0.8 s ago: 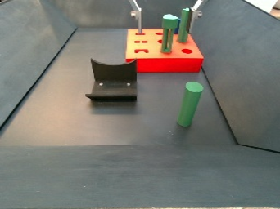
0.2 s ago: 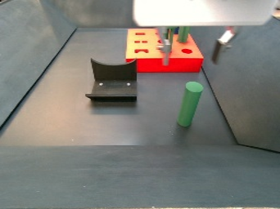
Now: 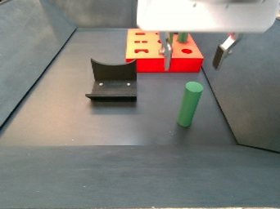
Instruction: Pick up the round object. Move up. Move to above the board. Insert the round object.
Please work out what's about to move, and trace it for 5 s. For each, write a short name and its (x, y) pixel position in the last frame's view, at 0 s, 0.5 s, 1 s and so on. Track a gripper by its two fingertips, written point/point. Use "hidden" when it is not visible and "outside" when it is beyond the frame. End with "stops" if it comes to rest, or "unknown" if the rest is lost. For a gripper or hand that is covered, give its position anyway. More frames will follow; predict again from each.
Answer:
green cylinder: (189, 104) (189, 104) (189, 104) (188, 103) (185, 102) (188, 94) (192, 76) (201, 40) (210, 9) (203, 1) hidden
gripper: (170, 67)/(212, 67) (170, 89)/(211, 89) (169, 99)/(208, 98) (180, 99)/(197, 99) (178, 99)/(195, 99) (178, 95)/(196, 95) (182, 77)/(201, 77) (192, 36)/(211, 37) outside/(222, 0) outside outside

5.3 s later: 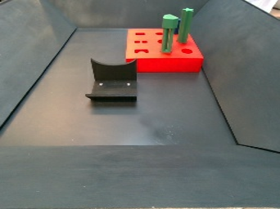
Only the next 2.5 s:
gripper: outside outside outside outside outside (156, 17)/(168, 18)

